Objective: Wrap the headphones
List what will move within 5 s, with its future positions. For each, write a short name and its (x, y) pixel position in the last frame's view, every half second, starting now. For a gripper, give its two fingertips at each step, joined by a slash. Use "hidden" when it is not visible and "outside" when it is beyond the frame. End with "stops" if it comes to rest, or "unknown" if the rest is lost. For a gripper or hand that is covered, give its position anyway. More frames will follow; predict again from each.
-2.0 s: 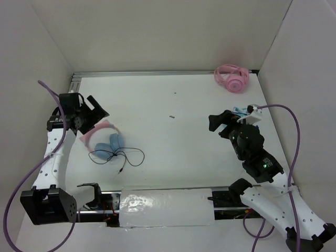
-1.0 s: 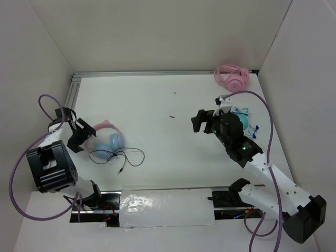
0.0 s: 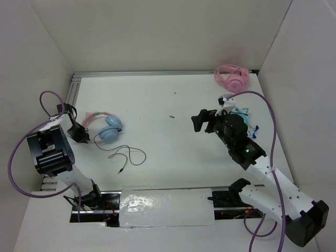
pink and blue cat-ear headphones with black cable: (103, 127) (111, 118) (129, 90) (145, 87) (144, 111) (152, 130) (153, 133) (157, 136) (161, 140) (164, 147) (163, 146)
robot's left gripper: (87, 141)/(87, 141) (94, 131)/(94, 130) (107, 97)/(108, 96) (124, 93)/(124, 92) (124, 102)/(124, 102) (136, 128)/(137, 128) (133, 131)/(133, 131) (137, 131)/(137, 131) (146, 129)/(147, 130) stops
robot's right gripper: (193, 116)/(210, 113) (189, 118)/(206, 114) (172, 147)/(183, 136) (146, 146)/(158, 133) (146, 131)/(146, 131) (175, 97)/(175, 97) (190, 100)/(190, 100) (181, 106)/(181, 106) (184, 109)/(184, 109) (192, 103)/(192, 103) (195, 113)/(195, 113)

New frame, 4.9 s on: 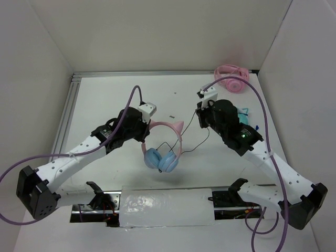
pink and blue cat-ear headphones with black cable: (163, 147) (162, 140) (161, 131) (161, 125) (163, 122) (170, 131) (181, 131) (179, 140) (175, 140) (170, 110) (169, 81)
robot's left gripper: (148, 132)/(148, 132) (147, 128)/(147, 128) (146, 120)/(147, 120) (143, 114)/(144, 114) (147, 107)/(147, 108) (160, 115)/(160, 115) (156, 110)/(171, 122) (153, 121)/(166, 135) (162, 128)/(162, 129) (151, 102)/(151, 102) (147, 71)/(148, 71)
robot's right gripper: (197, 112)/(197, 112) (188, 119)/(188, 119) (181, 127)/(186, 124) (180, 126)/(194, 117) (184, 130)/(200, 118) (175, 118)/(182, 114) (186, 119)/(191, 117) (181, 128)/(185, 125) (181, 129)/(185, 125) (186, 127)/(200, 117) (182, 147)/(195, 137)

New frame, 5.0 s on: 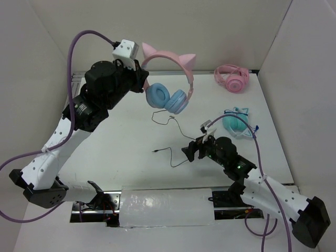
pink and blue cat-ear headphones with black cable: (169, 82) (169, 75) (156, 87) (157, 108) (160, 120) (168, 133) (177, 144) (178, 148) (176, 148) (180, 140) (182, 134)
robot's left gripper: (147, 71)/(148, 71) (149, 61)/(149, 61) (142, 68)/(143, 69) (139, 93)/(139, 93) (139, 111)/(140, 111) (156, 124)/(157, 125) (169, 128)/(169, 129) (171, 132)/(171, 132) (169, 133)/(169, 134) (174, 119)/(174, 119) (173, 110)/(173, 111)
robot's right gripper: (182, 148)/(195, 139) (173, 138)/(185, 125) (180, 126)/(180, 126) (209, 112)/(209, 112) (209, 114)/(209, 114) (189, 109)/(189, 109) (177, 109)/(177, 109) (172, 114)/(172, 113) (172, 113)/(173, 113) (170, 111)/(171, 109) (162, 123)/(169, 114)

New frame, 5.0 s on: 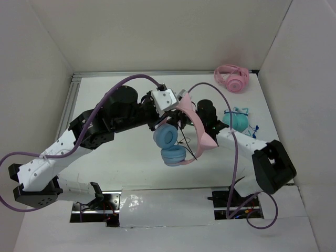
pink and blue cat-ear headphones with black cable: (182, 134) (178, 135) (177, 135) (176, 137) (165, 121) (154, 110) (147, 100) (140, 99) (151, 107) (163, 121) (176, 138)
robot's left gripper: (173, 110)/(173, 111) (170, 111)/(170, 111) (170, 112)/(170, 112) (171, 113)/(171, 113) (156, 101)/(156, 102) (139, 92)/(139, 92) (131, 88)/(131, 88) (121, 91)/(121, 92) (129, 101)/(130, 101) (154, 118)/(154, 119) (170, 126)/(170, 126)
robot's right gripper: (162, 123)/(169, 114) (185, 114)/(199, 110) (180, 144)/(195, 140) (175, 142)/(183, 139) (203, 132)/(203, 132) (231, 118)/(231, 118) (223, 121)/(223, 121) (216, 121)/(216, 121) (191, 121)/(191, 121) (189, 98)/(189, 98) (187, 92)/(187, 92)

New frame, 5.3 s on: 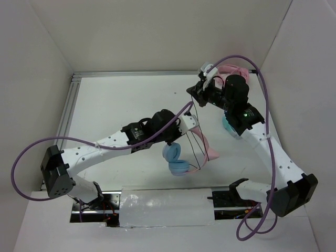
pink and blue cat-ear headphones with black cable: (187, 151) (190, 152) (188, 151) (184, 143) (177, 134) (175, 129) (177, 125) (181, 120) (185, 102) (182, 99) (169, 96)
robot's left gripper: (180, 133)/(180, 133) (183, 133)/(183, 133) (181, 132)/(182, 132) (174, 124)/(175, 124) (166, 122)/(166, 122) (158, 117)/(158, 117) (163, 116)/(163, 116) (164, 116)/(165, 116) (171, 99)/(172, 99) (168, 100)/(168, 100) (163, 99)/(164, 99)
robot's right gripper: (187, 89)/(187, 89) (181, 97)/(181, 97) (174, 109)/(174, 109) (183, 113)/(183, 113) (187, 123)/(187, 123) (193, 128)/(193, 128) (195, 128)/(195, 128) (196, 126)/(196, 126) (201, 105)/(201, 105) (197, 101)/(197, 101) (193, 98)/(193, 98)

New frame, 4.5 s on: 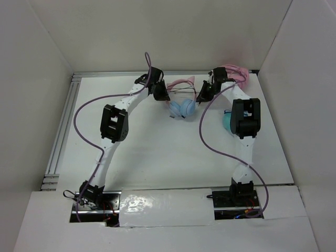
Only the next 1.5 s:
pink and blue cat-ear headphones with black cable: (182, 99) (167, 96) (159, 96) (156, 100)
robot's left gripper: (167, 100)/(168, 100) (160, 99)/(160, 99) (143, 99)/(144, 99) (133, 98)/(142, 94)
robot's right gripper: (196, 101)/(196, 101) (190, 97)/(190, 97) (176, 98)/(176, 98) (181, 97)/(184, 98)

